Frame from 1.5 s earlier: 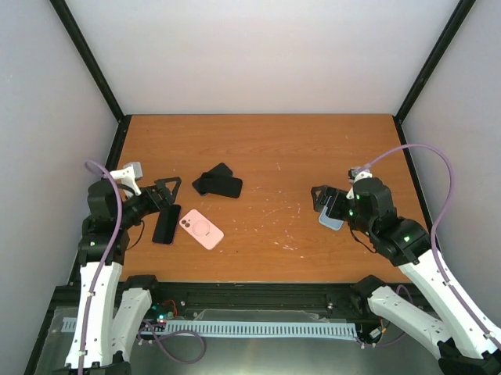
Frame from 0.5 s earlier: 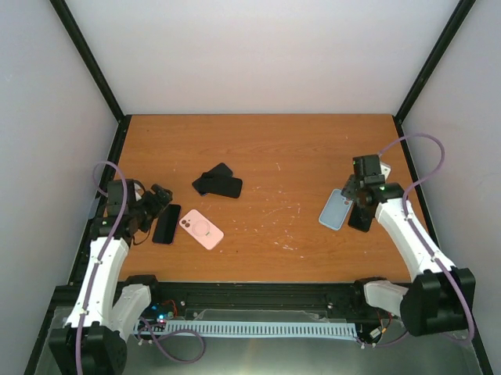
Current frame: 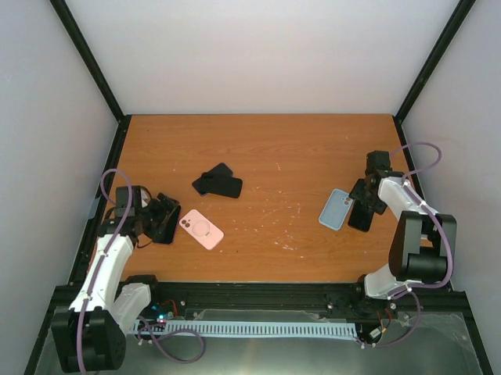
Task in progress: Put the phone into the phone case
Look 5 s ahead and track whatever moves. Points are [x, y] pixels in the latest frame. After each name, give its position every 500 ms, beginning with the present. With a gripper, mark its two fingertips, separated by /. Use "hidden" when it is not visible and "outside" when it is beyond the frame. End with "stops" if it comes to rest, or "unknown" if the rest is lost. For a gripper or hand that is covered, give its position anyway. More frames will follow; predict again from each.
light blue phone case: [336, 209] [336, 209] [336, 209] [335, 209] [334, 209] [334, 209] [331, 209] [317, 209] [296, 208] [275, 207] [271, 206]
black phone: [363, 211] [363, 211] [363, 211] [363, 210] [363, 210] [362, 210] [357, 210] [342, 209] [321, 208] [300, 208] [302, 208]
robot's left gripper: [163, 224]/[177, 202] [168, 223]/[180, 202] [170, 225]/[181, 204] [171, 224]/[182, 204] [175, 227]/[184, 208] [187, 230]/[196, 215] [193, 232]/[204, 218] [210, 220]/[226, 209] [219, 219]/[233, 211] [223, 207]/[237, 202] [242, 199]/[252, 197]
robot's right gripper: [357, 197]/[376, 207] [357, 201]/[375, 211] [354, 204]/[374, 214] [353, 203]/[375, 213] [351, 202]/[373, 214] [352, 204]/[373, 214] [351, 205]/[370, 215] [324, 202]/[343, 208] [286, 210]/[305, 211] [281, 208]/[301, 211] [292, 203]/[313, 208]

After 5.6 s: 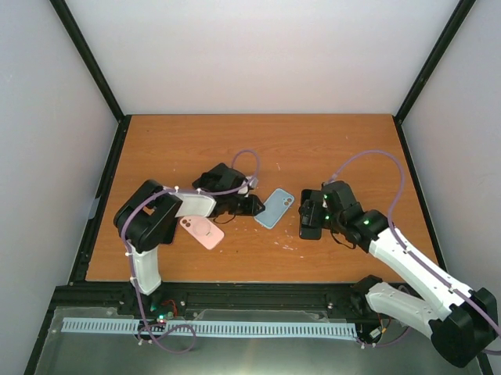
light blue phone case: [274, 209] [270, 221] [265, 233] stops
black phone: [311, 214] [312, 218] [304, 225] [290, 225] [279, 225] [269, 226] [265, 228] [266, 233] stops
robot's left gripper: [259, 209]/[264, 209] [258, 229]/[258, 229] [252, 246]/[261, 244] [239, 240]/[256, 231] [211, 227]/[231, 219] [206, 233]/[226, 225] [206, 234]/[226, 225] [205, 237]/[226, 228] [206, 238]/[227, 229] [214, 236]/[233, 229] [230, 232]/[246, 227]
robot's right gripper: [301, 209]/[321, 214] [302, 213]/[322, 217] [294, 219]/[312, 225] [280, 219]/[298, 226] [257, 214]/[276, 219] [253, 219]/[273, 223] [254, 225]/[274, 229] [255, 228]/[275, 232] [254, 228]/[278, 232] [265, 223]/[283, 226] [272, 211]/[284, 214]

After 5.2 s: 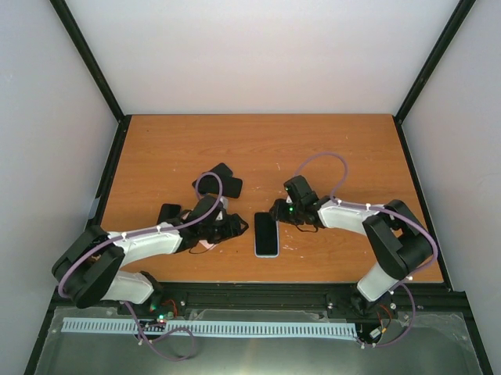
robot's left gripper: [232, 231]/[247, 226] [238, 228]/[251, 223] [249, 227]/[256, 224] [256, 227]/[259, 226] [255, 228]/[262, 226] [251, 231]/[260, 229] [251, 233]/[259, 230] [248, 232]/[260, 229] [247, 227]/[257, 224] stops
robot's right gripper: [270, 213]/[280, 215] [273, 217]/[277, 218] [276, 227]/[283, 229] [271, 225]/[277, 228] [270, 225]/[276, 228] [266, 223]/[271, 226] [266, 225]/[270, 228] [264, 227]/[268, 229] [265, 229]/[269, 231] [264, 229]/[268, 231] [262, 227]/[265, 228]

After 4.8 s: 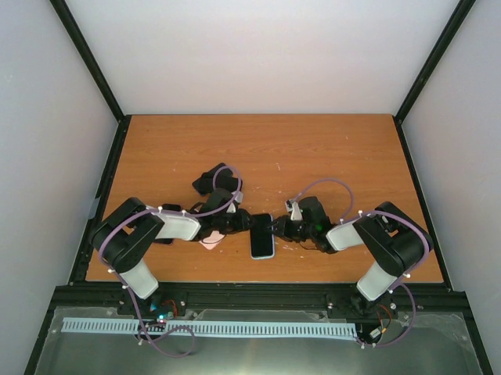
light blue phone case: [261, 236] [259, 231] [257, 220] [259, 222] [258, 224] [258, 225] [258, 228] stops
black phone: [261, 235] [258, 231] [257, 220] [259, 222] [258, 224] [258, 225] [258, 228] stops
robot's left gripper: [251, 224]/[257, 222] [245, 218]/[258, 215] [238, 215]/[246, 214] [244, 211]/[243, 214] [244, 213]/[244, 213] [243, 213]/[243, 214] [245, 210]/[245, 211] [247, 212]/[247, 213] stops
robot's right gripper: [264, 228]/[268, 230] [261, 223]/[263, 224] [263, 211]/[264, 211] [266, 213]/[266, 213] [265, 214]/[264, 213] [264, 214]/[264, 213] [263, 218]/[263, 218] [265, 217]/[265, 216] [263, 209]/[264, 209] [265, 210]/[267, 209] [267, 210]/[270, 209]

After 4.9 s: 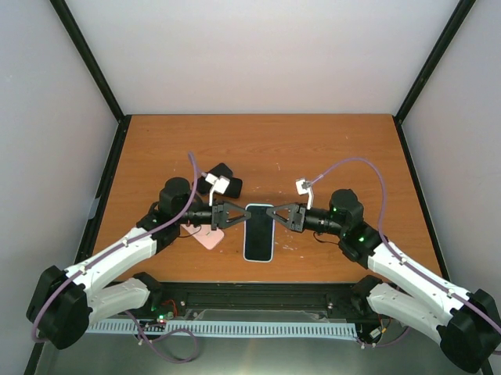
light blue phone case: [259, 233] [260, 223] [261, 217] [268, 208] [266, 201] [263, 195] [268, 198] [275, 203] [287, 208] [290, 210] [290, 211]
black phone: [259, 233] [260, 223] [261, 217] [268, 208] [266, 201] [263, 195] [268, 198] [275, 203] [287, 208] [290, 210] [290, 211]
robot's left gripper: [249, 212]/[250, 213] [249, 205]/[250, 205] [249, 199]/[250, 199] [248, 198]/[252, 197] [249, 215]/[251, 213] [251, 214]/[251, 214] [242, 210]/[251, 207] [206, 218]/[228, 205] [188, 240]/[209, 221] [191, 240]/[211, 222] [194, 237]/[210, 222]
robot's right gripper: [267, 211]/[269, 210] [266, 221]/[270, 220] [270, 232]/[270, 232] [275, 223]/[275, 223] [271, 211]/[272, 212] [268, 210]/[268, 211] [268, 211]/[269, 212] [280, 214]/[282, 214] [291, 216]/[293, 217] [292, 216]/[300, 221] [293, 209]/[311, 218]

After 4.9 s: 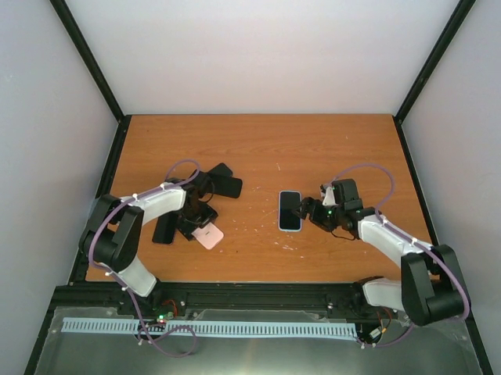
pink phone case: [201, 229] [212, 217] [231, 204] [240, 207] [246, 214] [259, 222] [261, 221] [258, 224] [253, 227] stops
black phone with purple edge: [167, 223] [167, 223] [167, 223] [167, 223] [167, 223] [167, 223] [167, 223] [174, 222] [182, 220] [192, 220] [192, 220]
robot's left gripper: [193, 237]/[210, 222] [206, 226]/[221, 209] [229, 212]/[240, 196] [234, 214]/[246, 200] [218, 213]/[237, 196] [176, 215]/[198, 197] [148, 224]/[168, 203] [147, 232]/[166, 211] [164, 227]/[182, 207] [181, 230]/[200, 213] [175, 230]/[198, 214]
robot's right gripper: [293, 210]/[310, 219] [285, 216]/[299, 222] [259, 218]/[267, 221] [247, 215]/[249, 216] [254, 222]/[255, 222] [262, 230]/[264, 230] [264, 232]/[267, 231] [252, 240]/[260, 237] [244, 235]/[266, 230] [249, 235]/[270, 230] [255, 234]/[277, 230]

